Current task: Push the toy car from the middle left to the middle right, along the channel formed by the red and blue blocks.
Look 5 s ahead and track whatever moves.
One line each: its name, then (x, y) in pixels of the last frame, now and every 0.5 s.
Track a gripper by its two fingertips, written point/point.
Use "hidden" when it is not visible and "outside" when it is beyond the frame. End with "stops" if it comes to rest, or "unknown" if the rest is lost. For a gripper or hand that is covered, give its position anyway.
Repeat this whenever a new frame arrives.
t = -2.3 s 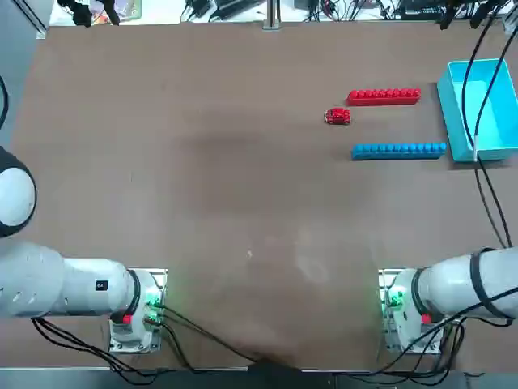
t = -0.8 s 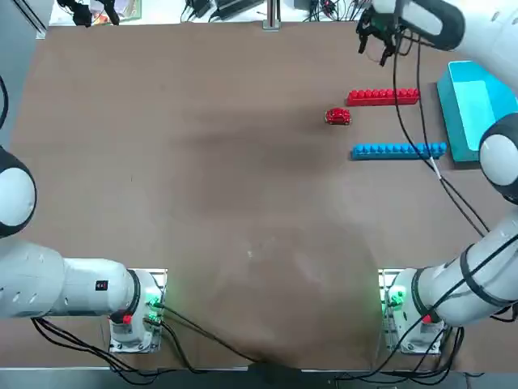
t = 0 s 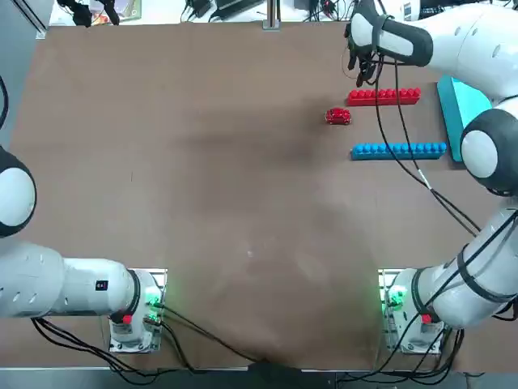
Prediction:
red toy car: (338, 116) (338, 116) (338, 116) (338, 116) (338, 116) (337, 116) (335, 116) (333, 116) (331, 116) (326, 116) (321, 116)
right gripper: (350, 69)/(359, 86) (347, 74)/(352, 91) (344, 86)/(346, 103) (344, 96)/(346, 113) (345, 102)/(346, 117) (345, 108)/(346, 121) (344, 109)/(344, 121) (342, 110)/(342, 122) (340, 110)/(340, 122) (335, 110)/(335, 122) (330, 110)/(330, 122)

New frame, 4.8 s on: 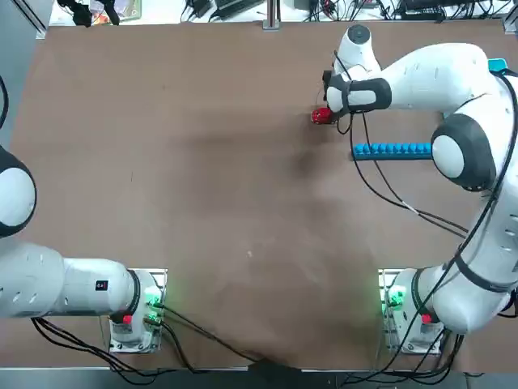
red toy car: (324, 116) (318, 116) (311, 117) (307, 117) (311, 116) (355, 113) (418, 111) (427, 110) stops
right gripper: (333, 110)/(333, 122) (326, 111)/(326, 122) (320, 111)/(320, 122) (315, 111)/(315, 123) (310, 108)/(311, 126) (308, 95)/(311, 117) (308, 79)/(313, 102) (317, 59)/(329, 81) (333, 49)/(352, 66) (364, 35)/(388, 45) (400, 25)/(427, 27)

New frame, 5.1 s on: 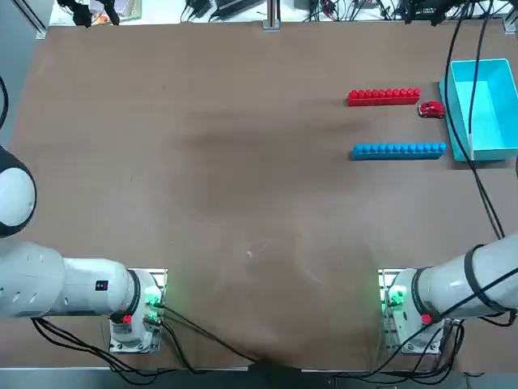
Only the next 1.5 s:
right gripper: (405, 23)/(434, 24) (426, 18)/(456, 16) (437, 28)/(467, 25) (441, 33)/(472, 29)

